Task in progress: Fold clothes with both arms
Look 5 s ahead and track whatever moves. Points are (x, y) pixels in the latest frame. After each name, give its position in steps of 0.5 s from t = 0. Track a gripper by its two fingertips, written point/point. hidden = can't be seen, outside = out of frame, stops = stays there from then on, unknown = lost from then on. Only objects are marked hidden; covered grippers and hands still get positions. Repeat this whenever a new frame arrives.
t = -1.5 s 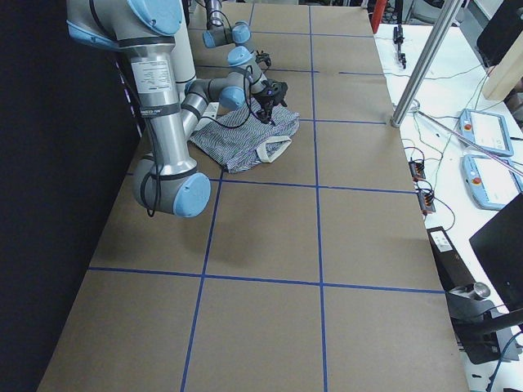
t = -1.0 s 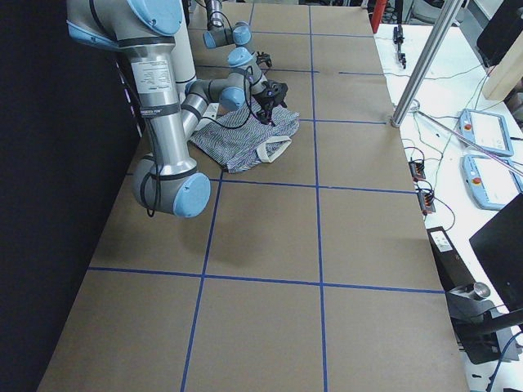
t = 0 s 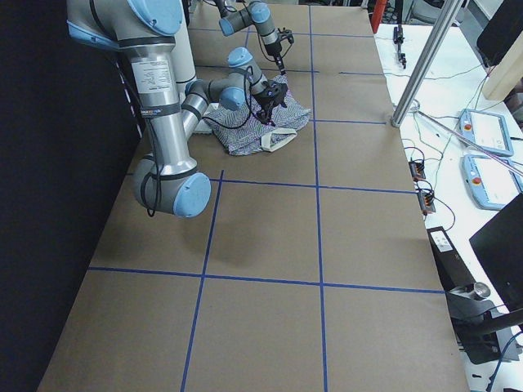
striped polo shirt: (258, 120) (289, 110) (295, 109) stops
robot's left gripper: (283, 76)/(283, 76) (327, 78)/(327, 78) (343, 84)/(343, 85) (329, 67)/(331, 69) (327, 64)/(328, 66) stops
robot's right gripper: (285, 109)/(274, 126) (285, 107)/(275, 124) (285, 104)/(275, 121) (284, 103)/(276, 118) (267, 107)/(265, 120) (260, 107)/(259, 119) (257, 107)/(256, 118) (255, 111)/(255, 121) (255, 116)/(255, 125) (256, 126)/(257, 136) (261, 127)/(262, 137)

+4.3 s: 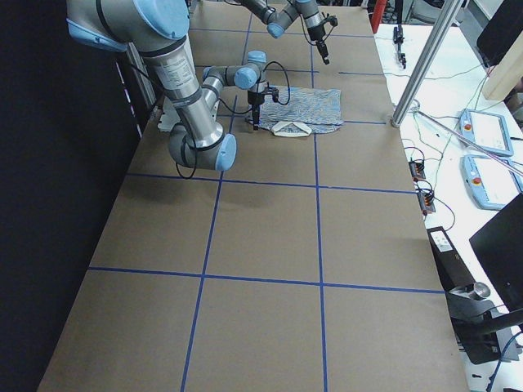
robot's right gripper: (255, 121)/(256, 130) (257, 132)/(259, 141) (268, 116)/(269, 126) (276, 111)/(278, 120) (277, 115)/(279, 124) (280, 118)/(281, 127) (287, 123)/(289, 133) (288, 124)/(290, 134) (283, 113)/(281, 124) (270, 107)/(261, 117) (260, 111)/(251, 118)

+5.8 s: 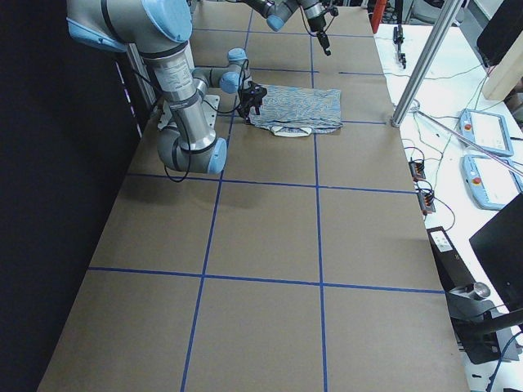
robot's left gripper: (327, 56)/(329, 58) (327, 56)/(329, 58) (327, 56)/(329, 58) (321, 54)/(323, 56) (288, 66)/(290, 67) (260, 81)/(263, 84) (250, 87)/(253, 90) (247, 90)/(249, 93) (246, 90)/(248, 93) stops

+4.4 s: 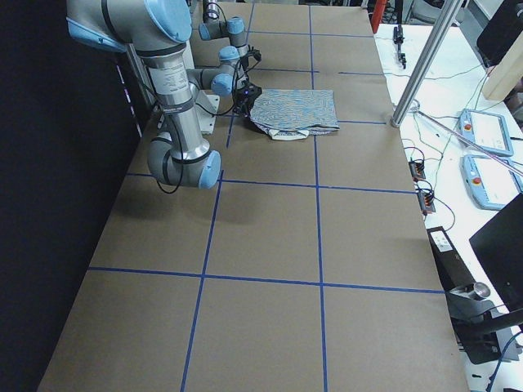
striped polo shirt: (293, 112) (293, 112) (294, 113) (296, 114) (302, 114) (305, 114) (308, 114) (310, 115) stops
robot's left gripper: (245, 91)/(246, 93) (245, 92)/(245, 92) (243, 81)/(244, 81) (270, 71)/(270, 71) (297, 67)/(297, 67) (305, 71)/(305, 71) (308, 74)/(308, 74) (331, 79)/(332, 81) (338, 68)/(340, 72) (335, 50)/(335, 54) (337, 10)/(335, 14)
robot's right gripper: (249, 119)/(249, 119) (250, 119)/(249, 120) (247, 117)/(246, 118) (268, 107)/(268, 108) (302, 100)/(302, 100) (316, 102)/(315, 103) (319, 107)/(318, 107) (344, 122)/(341, 124) (359, 117)/(349, 128) (363, 146)/(357, 163) (370, 208)/(372, 233)

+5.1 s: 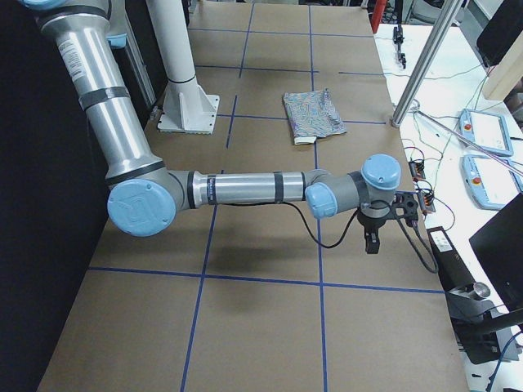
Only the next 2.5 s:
robot's left gripper: (336, 3)/(333, 7) outside outside outside stops
robot's right gripper: (366, 221)/(369, 248) (321, 260)/(326, 291) (314, 254)/(319, 283) (314, 254)/(322, 282) (314, 254)/(323, 282) (315, 251)/(325, 279)

